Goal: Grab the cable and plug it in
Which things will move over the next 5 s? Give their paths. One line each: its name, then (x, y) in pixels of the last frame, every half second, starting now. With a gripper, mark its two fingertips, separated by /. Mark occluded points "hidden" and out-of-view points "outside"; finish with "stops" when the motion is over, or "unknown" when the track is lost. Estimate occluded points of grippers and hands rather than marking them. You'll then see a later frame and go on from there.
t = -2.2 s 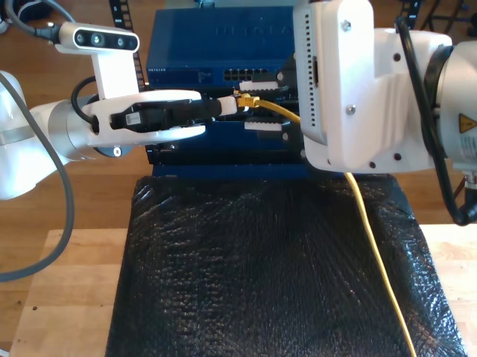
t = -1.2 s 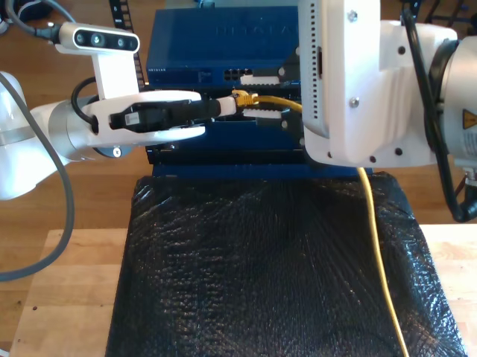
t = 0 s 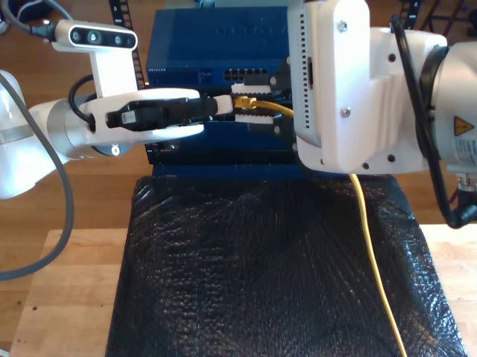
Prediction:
yellow ethernet cable: (356, 183) (362, 183) (361, 181) (366, 171) (399, 174) (425, 186) (416, 194) (413, 213) (412, 225) (415, 231) (420, 239)
robot's left gripper: (235, 111)/(229, 111) (237, 113)/(224, 113) (240, 109)/(194, 109) (223, 102)/(194, 100) (199, 139)/(190, 147) (148, 169)/(149, 193) (73, 202)/(63, 239) (8, 287)/outside outside outside outside
robot's right gripper: (246, 115)/(244, 96) (245, 109)/(244, 97) (245, 108)/(244, 97) (265, 90)/(265, 79) (306, 81)/(307, 71) (342, 110)/(344, 102) (339, 149)/(339, 142) (339, 171)/(339, 165) (340, 179)/(341, 172) (342, 185)/(343, 179) (342, 188)/(343, 182)

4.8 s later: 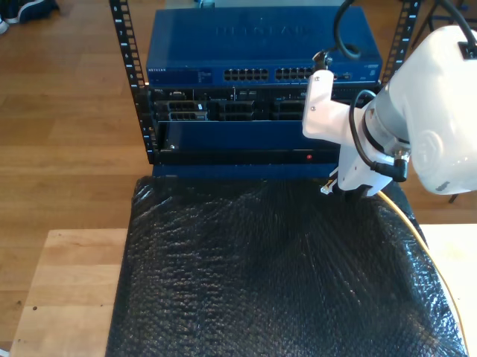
yellow ethernet cable: (419, 238) (421, 242) (422, 245) (422, 246) (414, 235) (410, 231) (407, 221) (404, 211) (403, 209) (404, 211) (406, 214)
robot's right gripper: (342, 188)/(343, 182) (343, 191)/(343, 185) (343, 193)/(344, 187) (343, 196)/(343, 190) (341, 183)/(341, 176) (339, 172)/(339, 166) (329, 154)/(330, 148) (326, 136)/(326, 129) (321, 123)/(321, 116) (322, 125)/(322, 118) (326, 141)/(325, 134)

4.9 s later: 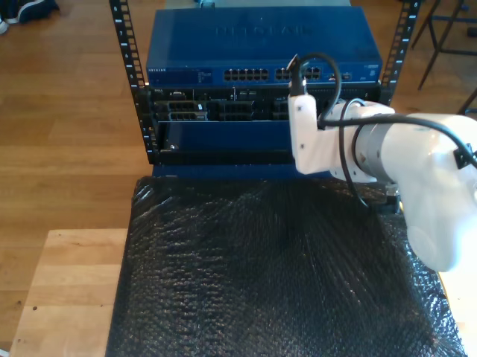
yellow ethernet cable: (405, 214) (409, 215) (415, 220) (423, 230) (425, 228) (419, 219) (414, 209) (409, 203) (405, 201) (403, 200) (400, 200)
robot's right gripper: (328, 140)/(327, 134) (323, 130)/(323, 123) (337, 132)/(337, 126) (352, 131)/(353, 125) (355, 117)/(356, 111) (342, 112)/(344, 106) (344, 88)/(346, 83) (343, 84)/(345, 79) (342, 88)/(344, 83) (340, 85)/(342, 80) (330, 90)/(331, 85)

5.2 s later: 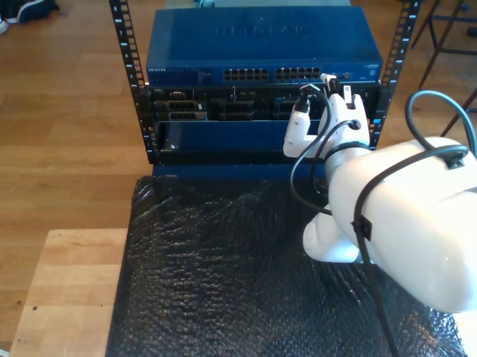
yellow ethernet cable: (399, 199) (398, 198) (394, 197) (394, 196) stops
robot's right gripper: (331, 90)/(332, 85) (333, 85)/(334, 81) (326, 87)/(327, 83) (327, 85)/(328, 80) (325, 87)/(326, 83) (322, 86)/(323, 82) (321, 87)/(322, 83) (318, 89)/(318, 85) (316, 88)/(317, 84) (319, 87)/(320, 83) (320, 86)/(321, 82)

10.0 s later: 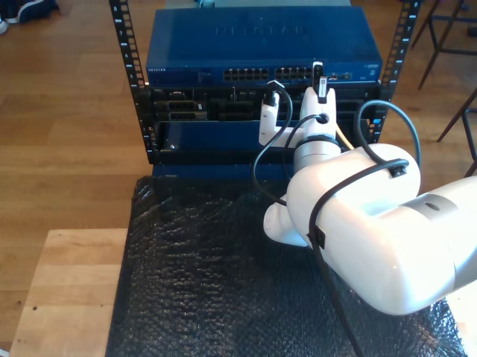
robot's right gripper: (315, 87)/(318, 72) (317, 91)/(319, 72) (318, 98)/(321, 74) (317, 92)/(320, 74) (317, 93)/(319, 77) (316, 88)/(318, 77) (316, 84)/(317, 79) (326, 79)/(327, 74) (324, 96)/(327, 78) (318, 99)/(321, 78) (308, 106)/(310, 82)

